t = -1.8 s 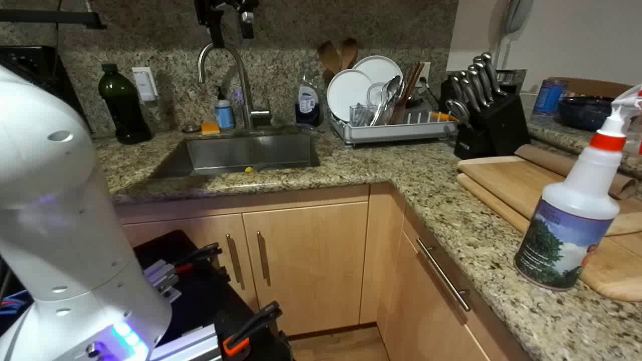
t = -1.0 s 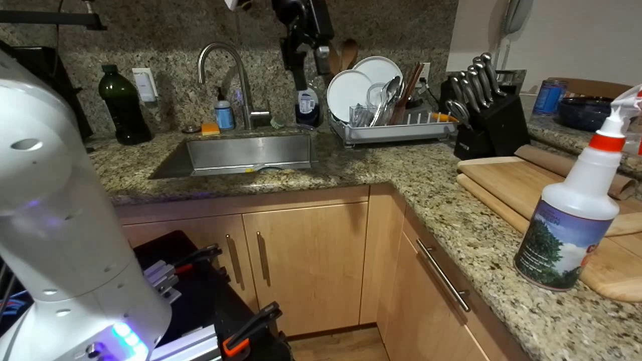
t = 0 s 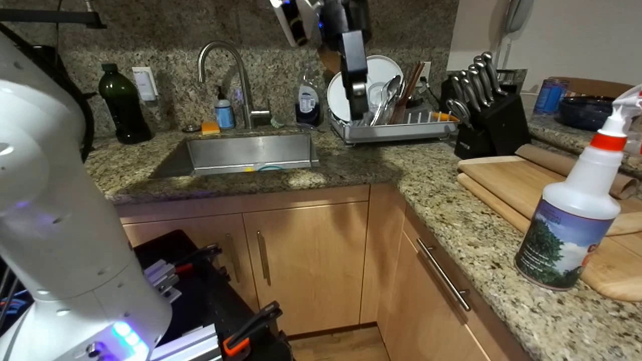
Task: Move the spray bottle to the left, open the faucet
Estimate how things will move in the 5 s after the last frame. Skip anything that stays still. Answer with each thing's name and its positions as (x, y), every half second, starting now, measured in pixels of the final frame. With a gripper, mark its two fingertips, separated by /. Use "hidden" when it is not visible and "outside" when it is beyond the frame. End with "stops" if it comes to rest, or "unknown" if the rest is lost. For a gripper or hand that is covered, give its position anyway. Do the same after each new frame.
white spray bottle with red trigger: (576, 209) (576, 209) (576, 209) (576, 209) (576, 209) (576, 208) (578, 207) (581, 205) (574, 201) (562, 195) (564, 194)
gripper: (365, 112)/(359, 119) (433, 184)/(437, 180) (437, 179)/(441, 176) (539, 169)/(518, 166) (565, 180)/(561, 172) (571, 168)/(567, 157) (606, 185)/(598, 170) (608, 206)/(598, 184) (595, 203)/(584, 185) (532, 200)/(518, 185) (572, 174)/(555, 167)

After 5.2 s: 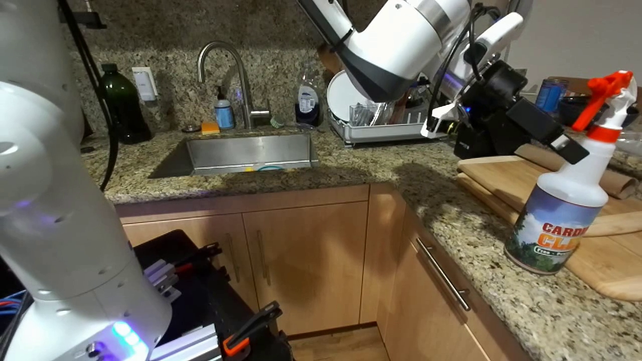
white spray bottle with red trigger: (568, 194) (563, 194) (562, 195) (566, 196) (568, 196) (567, 197) (550, 174) (532, 150) (506, 128) (460, 117) (427, 111)
gripper: (582, 158)/(567, 152) (583, 139)/(575, 135) (589, 123)/(591, 119) (604, 107)/(614, 102) (612, 106)/(624, 102) (620, 107)/(627, 104) (628, 107)/(630, 106) (622, 101)/(622, 100) (550, 33)/(548, 34) (469, 42)/(466, 43) (442, 48)/(438, 48)

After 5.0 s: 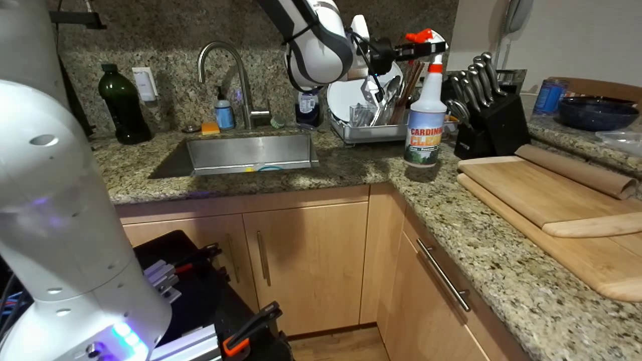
white spray bottle with red trigger: (427, 111) (432, 112) (412, 107) (378, 104) (365, 108) (409, 123) (419, 91) (437, 122) (448, 136) stops
gripper: (442, 48)/(438, 48) (456, 52)/(452, 52) (421, 46)/(417, 47) (391, 52)/(387, 53) (367, 58)/(363, 60) (421, 64)/(417, 64) (436, 34)/(432, 34) (467, 77)/(462, 75) (479, 78)/(475, 77) (461, 75)/(456, 75) (469, 76)/(464, 76)

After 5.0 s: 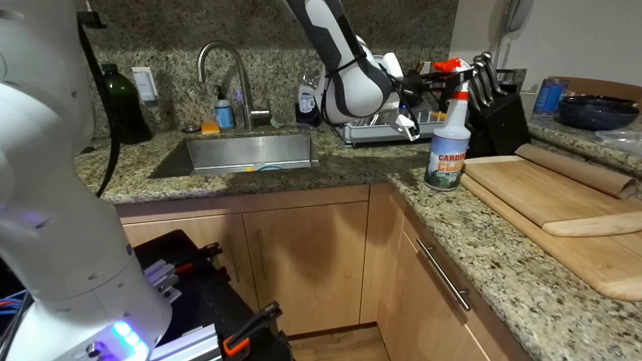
gripper: (469, 76)/(464, 76) (474, 97)/(458, 94) (451, 115)/(432, 106) (419, 130)/(404, 115) (365, 154)/(351, 139) (323, 106)/(304, 97) (322, 61)/(301, 53) (318, 88)/(299, 76) (291, 115)/(273, 103) (306, 103)/(284, 100) (287, 89)/(265, 85)

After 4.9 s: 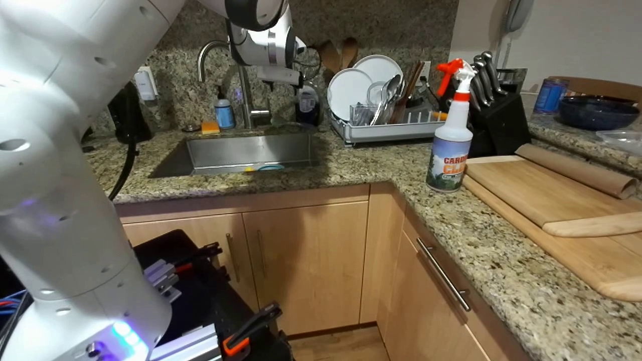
gripper: (296, 93)/(274, 90) (283, 86)/(261, 83) (284, 100)/(263, 95) (275, 103)/(255, 102) (272, 96)/(252, 98) (278, 96)/(258, 98) (280, 98)/(261, 100) (285, 100)/(265, 102) (281, 96)/(262, 98) (281, 97)/(262, 99) (282, 102)/(265, 104)

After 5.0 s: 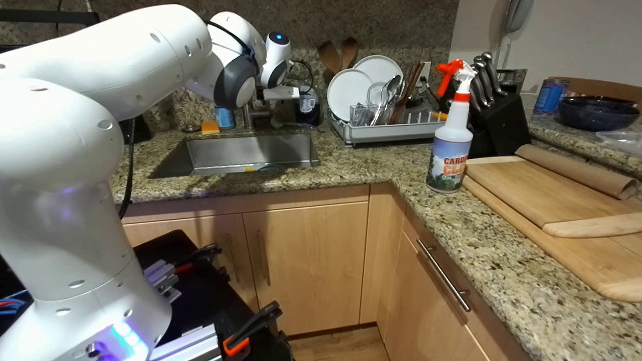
gripper: (282, 102)/(265, 104) (273, 102)/(266, 103) (268, 101)/(266, 101) (268, 101)/(266, 101) (268, 101)/(266, 101) (269, 101)/(267, 101) (268, 102)/(266, 103) (274, 107)/(271, 108) (322, 97)/(318, 98) (306, 83)/(290, 84) (286, 75)/(267, 69)

